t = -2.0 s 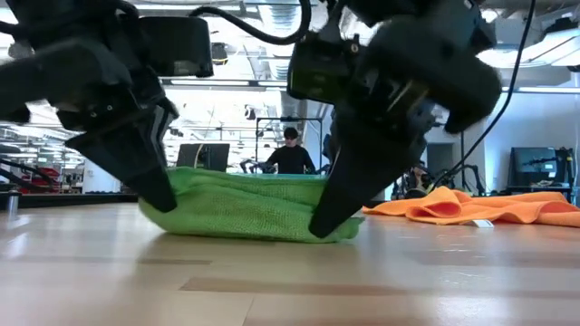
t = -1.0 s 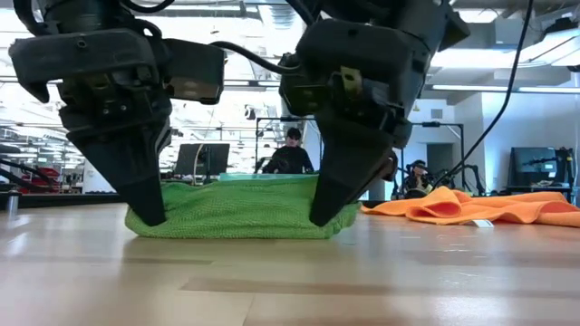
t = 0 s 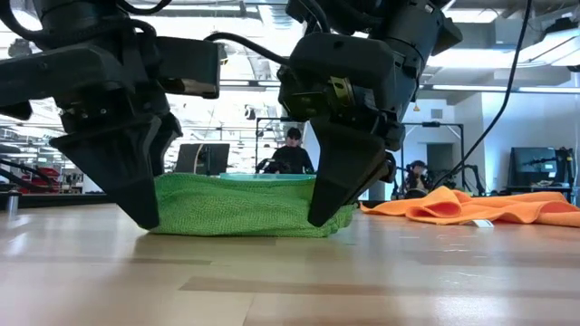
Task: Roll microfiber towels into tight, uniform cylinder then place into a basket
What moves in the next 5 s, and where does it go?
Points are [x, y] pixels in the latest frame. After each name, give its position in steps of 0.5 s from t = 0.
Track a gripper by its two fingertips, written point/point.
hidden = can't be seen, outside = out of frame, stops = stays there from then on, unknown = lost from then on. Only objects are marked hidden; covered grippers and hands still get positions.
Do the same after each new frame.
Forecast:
robot's left gripper: [155, 217]/[143, 222] [142, 156]/[114, 158] [175, 214]/[142, 225] [197, 182]/[176, 193] [207, 177]/[195, 190] [209, 181]/[204, 192] [191, 207]/[188, 219] [190, 209]/[187, 220] [189, 209]/[185, 221] stops
robot's right gripper: [313, 224]/[313, 225] [312, 224]/[313, 224] [313, 224]/[314, 225] [317, 226]/[317, 226] [318, 226]/[319, 226] [317, 226]/[319, 226] [310, 222]/[317, 224] [312, 219]/[326, 224] [372, 154]/[375, 159] [312, 155]/[310, 153] [306, 212]/[307, 211]

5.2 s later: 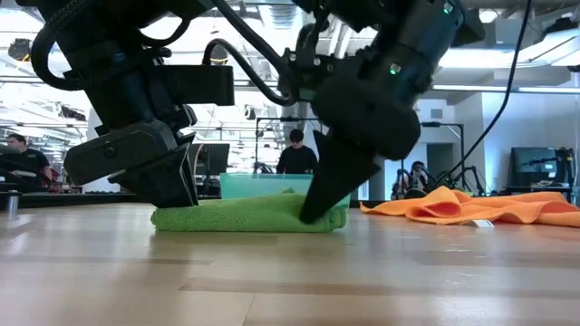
robot's left gripper: [187, 211]/[182, 224] [187, 211]/[182, 224] [186, 212]/[182, 224] [185, 211]/[179, 224] [157, 163]/[145, 177] [180, 141]/[164, 156] [204, 152]/[187, 171] [203, 199]/[186, 223] [192, 223]/[178, 242] [183, 238]/[180, 241] [180, 240]/[178, 242]
robot's right gripper: [301, 217]/[301, 217] [298, 202]/[298, 202] [300, 201]/[301, 201] [314, 228]/[314, 228] [319, 232]/[319, 232] [316, 232]/[317, 232] [316, 233]/[317, 233] [317, 233]/[317, 233] [317, 233]/[317, 233] [300, 229]/[303, 229] [303, 223]/[308, 223]

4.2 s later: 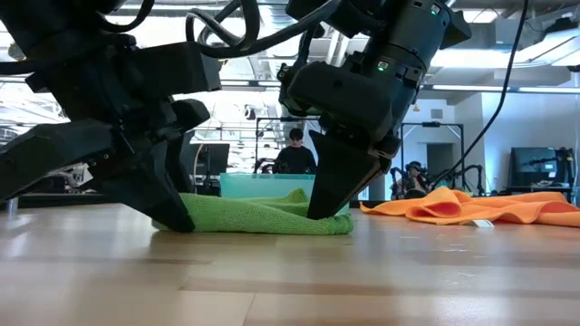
green microfiber towel: [252, 214] [252, 214] [251, 214] [251, 214] [249, 213] [248, 213] [245, 212] [242, 212] [245, 210] [254, 206] [261, 202]
robot's left gripper: [182, 235]/[176, 243] [184, 237]/[180, 242] [179, 240]/[177, 243] [176, 242]/[173, 245] [174, 243]/[171, 246] [174, 243]/[171, 246] [176, 241]/[173, 245] [179, 239]/[176, 242] [185, 229]/[173, 242] [169, 177]/[153, 188] [191, 114]/[170, 124]
robot's right gripper: [314, 232]/[315, 232] [297, 228]/[303, 229] [320, 185]/[323, 186] [401, 104]/[399, 101] [333, 164]/[328, 155] [319, 238]/[312, 203] [302, 235]/[305, 207] [296, 242]/[300, 237] [298, 250]/[301, 250] [326, 243]/[328, 247] [327, 230]/[330, 234]

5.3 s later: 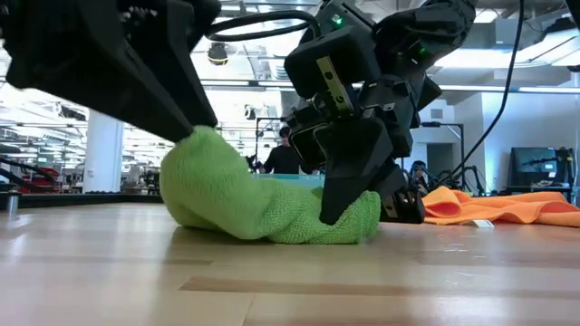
green microfiber towel: [263, 199] [262, 202] [261, 204] [265, 208] [274, 216] [281, 220] [283, 216] stops
robot's left gripper: [208, 123]/[186, 132] [183, 100]/[162, 110] [223, 133]/[200, 143] [229, 173]/[217, 183] [221, 198]/[213, 207] [211, 214]/[203, 223] stops
robot's right gripper: [324, 228]/[327, 233] [329, 229]/[331, 232] [328, 223]/[331, 228] [331, 222]/[335, 228] [338, 223]/[343, 231] [326, 223]/[339, 245] [340, 171]/[355, 217] [381, 60]/[378, 91] [339, 104]/[334, 129] [309, 180]/[310, 182] [328, 214]/[329, 215]

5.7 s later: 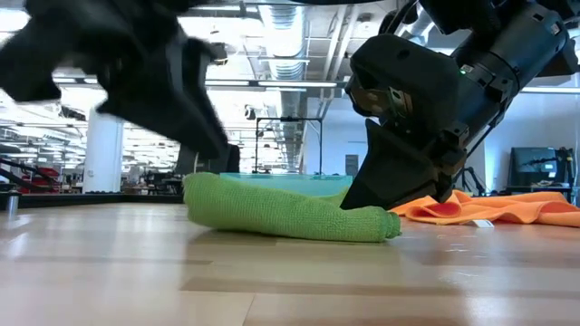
green microfiber towel: [288, 209] [290, 213] [291, 216] [290, 216] [287, 215] [287, 215] [284, 215] [283, 215] [276, 214] [264, 212] [260, 210]
robot's left gripper: [224, 148]/[216, 155] [284, 172]/[282, 182] [257, 240]/[254, 253] [248, 248]/[244, 262] [244, 250]/[239, 264] [249, 246]/[244, 259] [244, 247]/[238, 260] [244, 246]/[239, 260] [248, 242]/[243, 256] [240, 202]/[233, 220] [208, 129]/[199, 142]
robot's right gripper: [342, 228]/[343, 228] [343, 229]/[344, 230] [345, 231]/[346, 232] [342, 229]/[351, 235] [383, 98]/[384, 115] [474, 97]/[443, 105] [383, 195]/[368, 178] [366, 223]/[349, 193] [353, 252]/[347, 231] [346, 272]/[345, 262] [344, 268]/[343, 263]

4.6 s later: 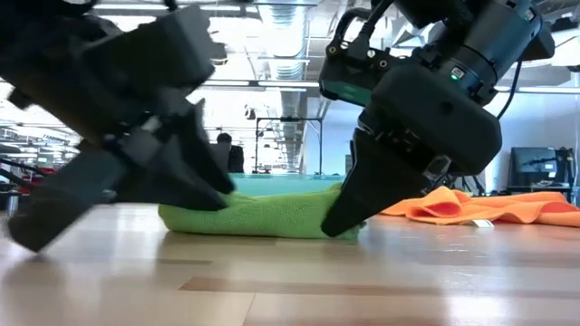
green microfiber towel: [261, 211] [259, 209] [256, 209] [256, 210] [237, 215] [210, 199] [214, 201] [209, 206] [219, 206] stops
robot's left gripper: [228, 192]/[221, 210] [204, 139]/[193, 153] [194, 183]/[156, 206] [202, 213]/[183, 237] [110, 236]/[103, 237] [29, 207]/[24, 203] [43, 201]/[40, 197] [43, 213]/[34, 204] outside [108, 10]/outside [176, 165]/[151, 160]
robot's right gripper: [345, 269]/[344, 263] [343, 267]/[342, 263] [338, 266]/[338, 262] [339, 269]/[339, 265] [375, 276]/[370, 279] [409, 212]/[401, 231] [352, 216]/[358, 230] [328, 226]/[336, 238] [335, 229]/[343, 241] stops

